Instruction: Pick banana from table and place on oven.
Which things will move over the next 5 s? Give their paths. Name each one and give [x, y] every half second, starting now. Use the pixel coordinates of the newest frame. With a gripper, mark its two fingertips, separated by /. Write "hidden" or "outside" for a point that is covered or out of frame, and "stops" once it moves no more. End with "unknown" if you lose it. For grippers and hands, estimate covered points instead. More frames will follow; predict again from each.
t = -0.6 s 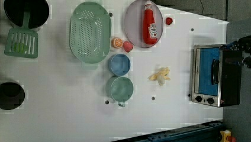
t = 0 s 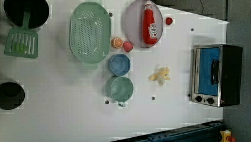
peeled toy banana: [160, 76] [160, 76] [160, 76] [160, 76] [160, 76] [159, 76] [162, 75] [185, 76] [220, 79] [236, 82] [239, 82]
black robot gripper: outside outside [186, 72]/[195, 87] [172, 67]/[180, 80] [166, 69]/[172, 79] [159, 72]/[164, 77] [163, 71]/[167, 75] [188, 72]/[192, 77] [227, 73]/[230, 80] [241, 76]/[246, 83] [242, 77]/[247, 82]

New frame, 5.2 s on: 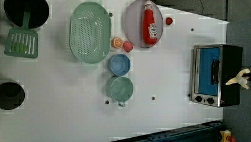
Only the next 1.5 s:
peeled toy banana: [240, 79] [234, 82] [232, 81] [231, 80]
black robot gripper: [243, 75]/[247, 80] [237, 77]/[241, 82] [241, 72]/[246, 82] [245, 67]/[250, 82]

